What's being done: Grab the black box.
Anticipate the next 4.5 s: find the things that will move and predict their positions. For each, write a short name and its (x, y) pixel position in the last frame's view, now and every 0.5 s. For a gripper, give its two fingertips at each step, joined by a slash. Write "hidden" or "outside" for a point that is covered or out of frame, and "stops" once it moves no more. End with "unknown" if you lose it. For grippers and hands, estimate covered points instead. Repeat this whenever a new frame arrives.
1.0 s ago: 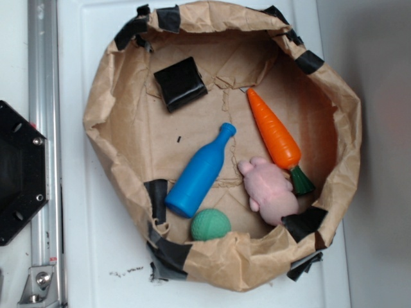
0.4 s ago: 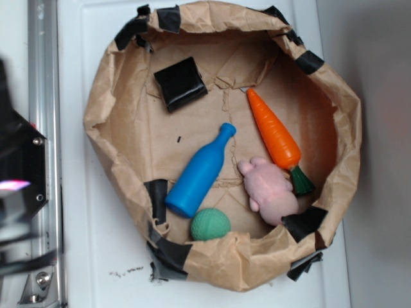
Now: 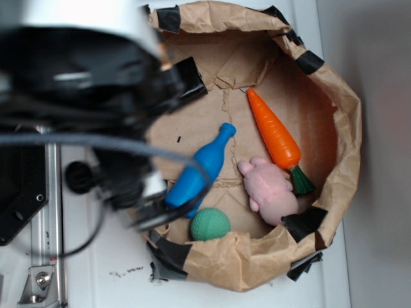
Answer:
pink plush bunny: (269, 192) (269, 192) (269, 192) (269, 192) (268, 194) (267, 194) (264, 197) (260, 201) stops
robot gripper: (156, 183)/(141, 80) (197, 146)/(185, 66) (217, 141)/(203, 71) (204, 136)/(190, 67) (184, 128)/(170, 63) (189, 124)/(177, 60) (190, 120)/(180, 59) (186, 119)/(179, 59) (188, 119)/(181, 59) (192, 117)/(183, 58)

